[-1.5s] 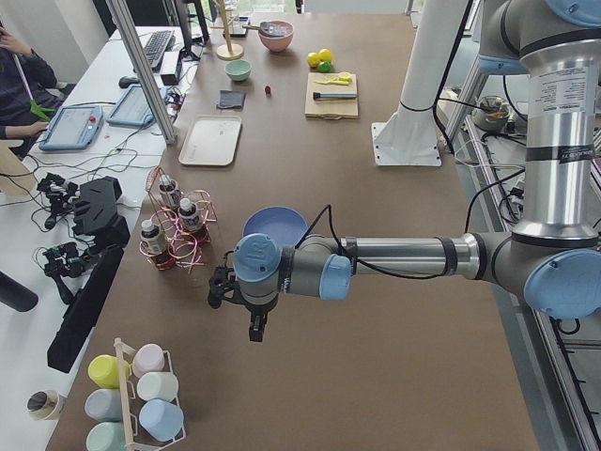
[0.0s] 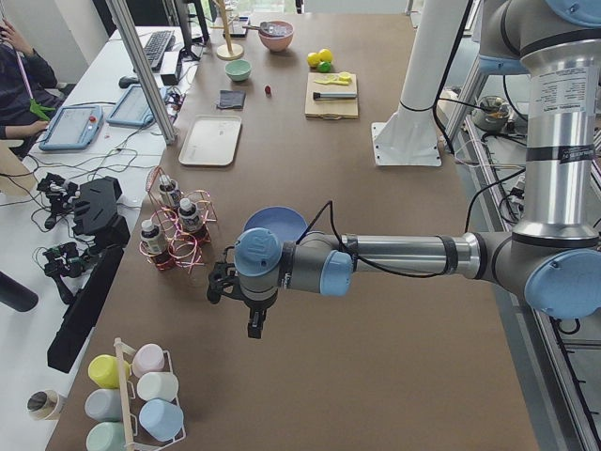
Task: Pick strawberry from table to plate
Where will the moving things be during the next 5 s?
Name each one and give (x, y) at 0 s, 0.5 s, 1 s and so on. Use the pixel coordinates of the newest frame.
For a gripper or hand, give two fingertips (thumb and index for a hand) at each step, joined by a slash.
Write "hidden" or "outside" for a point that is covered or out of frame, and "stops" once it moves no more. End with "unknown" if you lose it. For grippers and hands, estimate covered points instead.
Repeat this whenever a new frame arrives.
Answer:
blue plate: (275, 230) (275, 230) (275, 230) (275, 230) (275, 230) (275, 230) (275, 230) (275, 229) (276, 226) (276, 222) (274, 193)
robot's left gripper: (257, 330)/(264, 295) (257, 329)/(264, 295) (247, 322)/(256, 288) (231, 307)/(245, 275) (236, 294)/(247, 265) (250, 288)/(257, 261) (258, 271)/(261, 246) (258, 273)/(261, 249) (265, 266)/(268, 252) (266, 254)/(267, 252) (264, 227)/(264, 226)
robot's right gripper: (301, 18)/(303, 10) (302, 18)/(303, 10) (302, 18)/(303, 10) (292, 15)/(291, 7) (288, 22)/(286, 14) (288, 31)/(286, 23) stops

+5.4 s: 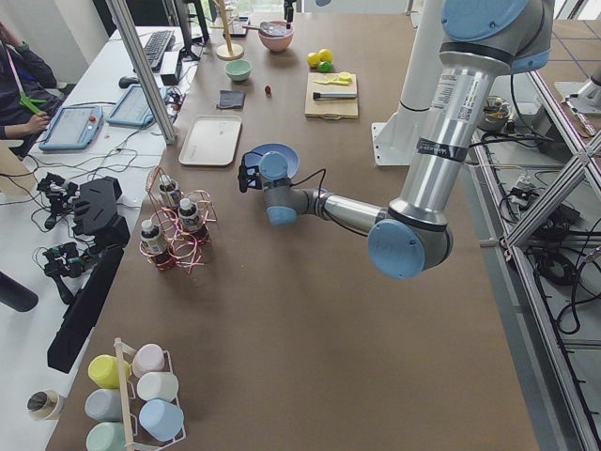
blue plate: (271, 163) (276, 148) (280, 135) stops
robot's left gripper: (267, 192)/(267, 190) (274, 160)/(274, 159) (279, 153)/(279, 152) (279, 155)/(279, 153) (272, 164)/(271, 146) (251, 197)/(253, 174) (226, 254)/(235, 226) (219, 297)/(233, 265) stops
robot's right gripper: (289, 32)/(287, 24) (290, 32)/(287, 24) (289, 32)/(287, 24) (289, 32)/(287, 24) (286, 33)/(285, 25) (282, 45)/(282, 37) (280, 67)/(281, 59) (273, 86)/(274, 76) (271, 94)/(272, 84) (269, 96)/(269, 86) (269, 96)/(269, 88)

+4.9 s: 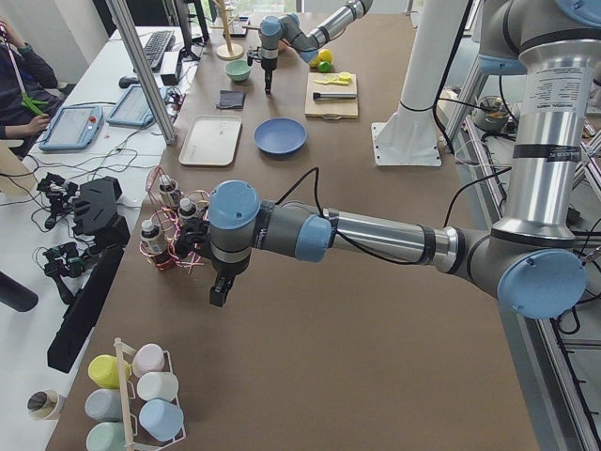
robot's left gripper: (221, 300)/(236, 268) (221, 299)/(236, 267) (221, 299)/(236, 267) (223, 299)/(237, 266) (224, 301)/(238, 268) (230, 306)/(243, 273) (239, 308)/(251, 275) (239, 309)/(252, 275) stops
robot's right gripper: (269, 96)/(269, 88) (269, 97)/(269, 89) (266, 93)/(267, 90) (261, 88)/(262, 85) (272, 112)/(274, 108) (281, 134)/(283, 130) (281, 138)/(284, 134) (282, 139)/(284, 135) (281, 140)/(284, 133) (272, 131)/(278, 120) (260, 88)/(264, 77)

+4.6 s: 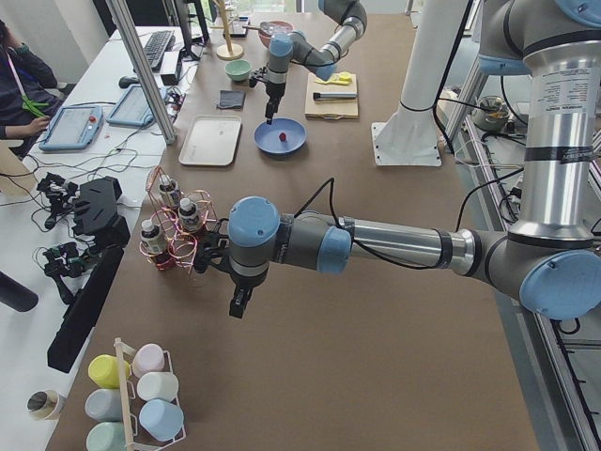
human hand on the left: (1, 32)/(0, 38) (1, 34)/(0, 39) (1, 35)/(0, 40) (1, 37)/(0, 41) (1, 37)/(0, 41) (1, 37)/(0, 41) (1, 35)/(0, 40) (3, 30)/(0, 36) (4, 26)/(0, 32) (8, 24)/(2, 28) (11, 23)/(4, 25)
robot's left gripper: (240, 310)/(252, 276) (241, 314)/(253, 280) (244, 317)/(256, 283) (247, 319)/(257, 284) (249, 323)/(260, 288) (255, 341)/(265, 306) (263, 353)/(272, 317) stops
robot's right gripper: (269, 125)/(275, 114) (259, 76)/(262, 65) (267, 26)/(267, 16) (287, 7)/outside (294, 8)/outside (297, 11)/(297, 1) stops

